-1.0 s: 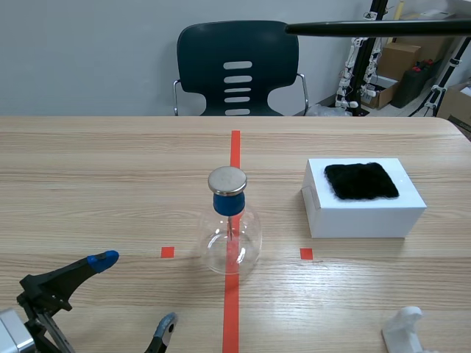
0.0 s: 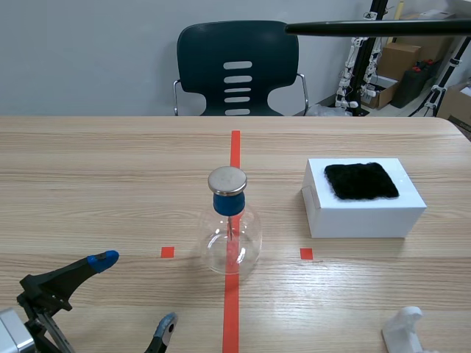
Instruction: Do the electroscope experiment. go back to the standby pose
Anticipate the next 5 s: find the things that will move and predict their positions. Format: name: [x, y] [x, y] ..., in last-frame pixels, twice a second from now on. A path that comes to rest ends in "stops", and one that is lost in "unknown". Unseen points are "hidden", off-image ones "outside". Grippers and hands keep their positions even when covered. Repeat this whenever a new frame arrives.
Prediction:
black rubber rod: [380, 29] [380, 28] [372, 55] [362, 136] [361, 167] [360, 179] stops

